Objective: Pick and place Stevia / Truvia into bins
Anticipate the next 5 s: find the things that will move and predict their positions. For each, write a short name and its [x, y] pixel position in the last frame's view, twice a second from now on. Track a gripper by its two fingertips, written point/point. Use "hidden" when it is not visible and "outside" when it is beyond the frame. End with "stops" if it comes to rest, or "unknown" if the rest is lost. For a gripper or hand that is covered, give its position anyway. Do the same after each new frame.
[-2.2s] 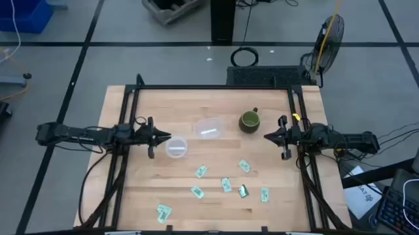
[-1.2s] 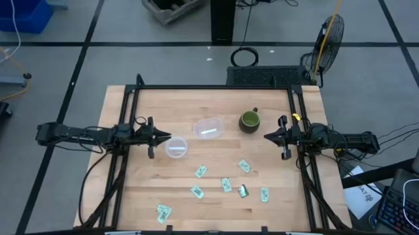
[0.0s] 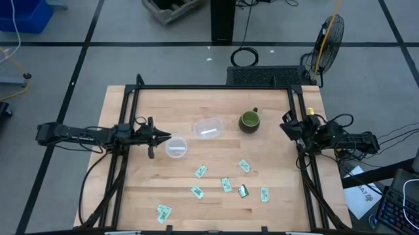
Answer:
robot's left gripper: [171, 135]/[171, 137] [171, 135]/[171, 137] [170, 126]/[170, 128] [170, 127]/[170, 129] stops
robot's right gripper: [278, 127]/[278, 127] [268, 133]/[268, 133] [256, 148]/[256, 148] [242, 160]/[243, 153] [244, 169]/[245, 160] [244, 171]/[244, 162] [244, 169]/[244, 162] [240, 166]/[240, 163] [232, 159]/[232, 157] [221, 140]/[221, 138] [216, 125]/[216, 124]

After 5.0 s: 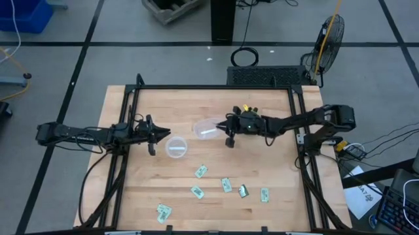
robot's right gripper: [216, 125]/[216, 124] [213, 124]/[213, 122] [210, 130]/[212, 123] [217, 162]/[216, 153] [246, 187]/[244, 177] [263, 200]/[262, 188] [264, 200]/[264, 189] [263, 200]/[263, 189] [263, 196]/[263, 188] [254, 189]/[254, 184] [236, 181]/[235, 176]

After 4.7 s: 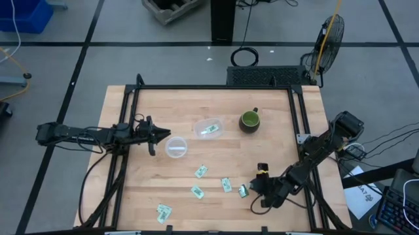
green sweetener packet: hidden [226, 166] [220, 149] [214, 130] [211, 131] stops
robot's left gripper: [171, 131]/[171, 133] [171, 131]/[171, 133] [171, 131]/[171, 133] [171, 131]/[171, 133] [171, 130]/[171, 132] [170, 142]/[170, 144] [173, 141]/[172, 150] [197, 153]/[198, 165] [202, 159]/[202, 170] [207, 163]/[206, 174] [208, 166]/[206, 177]
robot's right gripper: [249, 188]/[249, 184] [227, 175]/[227, 171] [217, 147]/[217, 143] [210, 128]/[211, 124] [208, 126]/[209, 121] [205, 142]/[207, 130] [215, 171]/[214, 157] [226, 182]/[223, 169] [245, 181]/[239, 168] stops

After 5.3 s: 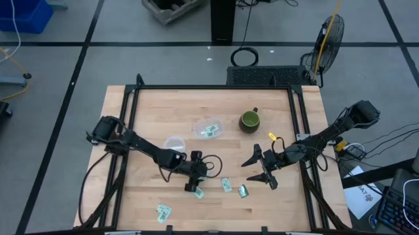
robot's left gripper: [206, 168]/[204, 180] [206, 171]/[205, 178] [207, 171]/[207, 175] [197, 158]/[197, 162] [199, 164]/[199, 171] [201, 159]/[202, 172] [202, 162]/[202, 169] [203, 163]/[203, 165] [197, 157]/[197, 157] [182, 145]/[183, 146] [177, 144]/[178, 145]

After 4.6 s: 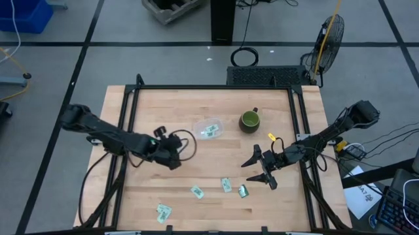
robot's left gripper: [179, 143]/[179, 144] [176, 143]/[178, 145] [183, 144]/[188, 154] [195, 172]/[196, 182] [201, 189]/[201, 198] [201, 189]/[201, 197] [201, 190]/[201, 195] [197, 178]/[197, 179] [181, 154]/[181, 155] [175, 144]/[176, 146] [186, 145]/[191, 154]

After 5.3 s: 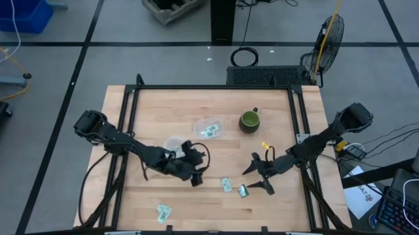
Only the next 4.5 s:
bent green sweetener packet: [244, 191] [244, 191] [243, 191] [243, 190] [240, 185] [229, 164] [217, 143] [211, 130] stops
robot's left gripper: [207, 155]/[210, 166] [218, 166]/[219, 178] [218, 180]/[216, 194] [217, 182]/[215, 196] [216, 185]/[214, 199] [216, 185]/[213, 199] [215, 189]/[212, 203] [214, 191]/[210, 205] [214, 187]/[211, 200] [216, 171]/[217, 183]
robot's right gripper: [246, 187]/[242, 175] [246, 198]/[241, 186] [244, 198]/[240, 187] [245, 193]/[242, 185] [239, 189]/[237, 183] [222, 159]/[222, 154] [213, 134]/[213, 130] [210, 126]/[212, 121] [209, 130]/[212, 120] [232, 157]/[231, 145]

